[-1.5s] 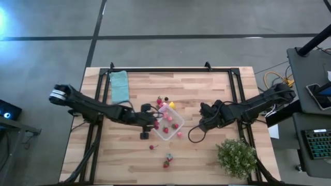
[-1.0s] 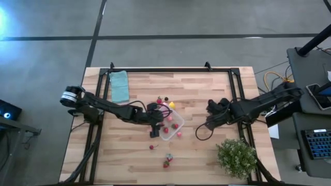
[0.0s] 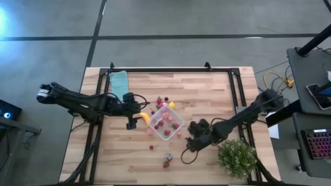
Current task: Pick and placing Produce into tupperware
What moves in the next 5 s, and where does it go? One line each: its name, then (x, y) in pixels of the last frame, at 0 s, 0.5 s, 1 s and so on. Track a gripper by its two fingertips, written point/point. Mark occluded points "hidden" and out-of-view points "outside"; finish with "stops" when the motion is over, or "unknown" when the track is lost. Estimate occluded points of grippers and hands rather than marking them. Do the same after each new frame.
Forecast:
robot's right gripper: (185, 138)/(190, 131) (181, 140)/(186, 134) (182, 141)/(188, 135) (180, 140)/(184, 133) (178, 137)/(183, 130) (177, 138)/(182, 131) (177, 138)/(182, 131) (177, 137)/(182, 130) (177, 137)/(181, 131) (178, 136)/(181, 132) (177, 140)/(179, 137)

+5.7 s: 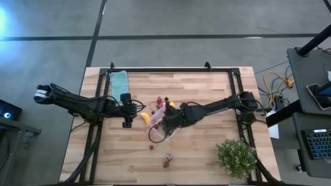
yellow toy banana: (146, 119) (146, 119) (146, 119) (146, 119) (146, 119) (146, 119) (147, 118) (149, 115) (151, 111) (157, 115) (164, 120)
robot's left gripper: (137, 105)/(137, 114) (136, 108)/(136, 117) (143, 116)/(140, 124) (146, 114)/(142, 122) (148, 112)/(144, 120) (147, 114)/(143, 121) (147, 115)/(145, 119) (146, 114)/(144, 118) (144, 109)/(142, 113) (158, 112)/(157, 117) (161, 116)/(161, 121)
robot's right gripper: (170, 120)/(173, 116) (166, 119)/(171, 112) (174, 113)/(180, 105) (184, 119)/(192, 113) (189, 126)/(197, 120) (190, 125)/(197, 120) (190, 125)/(197, 120) (190, 125)/(197, 120) (190, 125)/(197, 119) (191, 124)/(198, 119) (191, 122)/(198, 117)

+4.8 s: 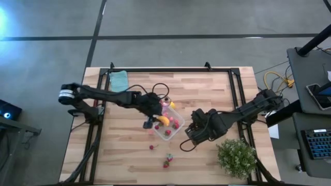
red strawberry: (161, 123) (161, 124) (160, 124) (160, 124) (160, 124) (161, 125) (161, 127) (162, 129) stops
robot's left gripper: (162, 116)/(161, 120) (159, 114)/(159, 121) (149, 97)/(152, 104) (140, 90)/(144, 97) (136, 83)/(140, 91) stops
robot's right gripper: (191, 123)/(198, 118) (190, 117)/(198, 112) (191, 106)/(197, 101) (178, 98)/(184, 96) (172, 100)/(179, 100) (170, 103)/(178, 103) (168, 106)/(176, 106) stops

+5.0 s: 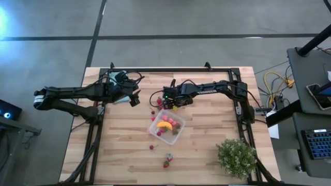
yellow lemon: (173, 107) (174, 107) (174, 106) hidden (167, 119) (169, 120) (171, 122) stops
robot's left gripper: (135, 81)/(140, 89) (135, 82)/(139, 90) (134, 82)/(139, 90) (134, 82)/(138, 90) (136, 86)/(140, 94) (139, 94)/(142, 101) (142, 108)/(144, 116) (142, 122)/(141, 131) (140, 123)/(140, 132) (136, 117)/(137, 126) (136, 115)/(138, 125)
robot's right gripper: (170, 107)/(178, 105) (172, 108)/(178, 106) (170, 105)/(176, 103) (165, 116)/(169, 111) (169, 123)/(174, 116) (179, 135)/(184, 125) (187, 156)/(192, 146) (185, 161)/(186, 151) (172, 160)/(174, 149) (171, 166)/(177, 159) (168, 166)/(176, 164)

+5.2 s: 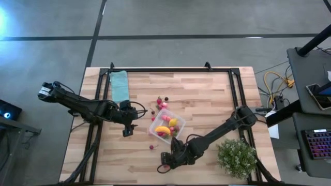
robot's right gripper: (166, 162)/(174, 162) (166, 160)/(174, 161) (165, 156)/(173, 157) (165, 156)/(173, 157) (166, 157)/(174, 158) (167, 160)/(175, 160) (167, 158)/(175, 158) (167, 156)/(173, 156) (167, 155)/(173, 155) (167, 155)/(172, 156) (165, 152)/(169, 152)

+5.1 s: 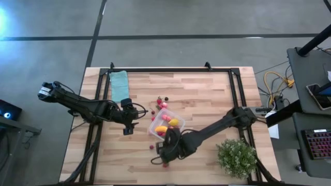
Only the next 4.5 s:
robot's left gripper: (138, 113)/(139, 122) (138, 112)/(138, 122) (136, 112)/(136, 122) (138, 113)/(137, 122) (137, 113)/(137, 123) (146, 126)/(144, 135) (150, 130)/(148, 139) (151, 128)/(150, 137) (151, 130)/(151, 135) (151, 131)/(151, 134)
robot's right gripper: (166, 145)/(171, 145) (168, 126)/(173, 125) (161, 131)/(170, 128) (166, 159)/(173, 155) (169, 162)/(176, 156) (173, 166)/(180, 159) (179, 170)/(185, 163) (179, 169)/(186, 162) stops

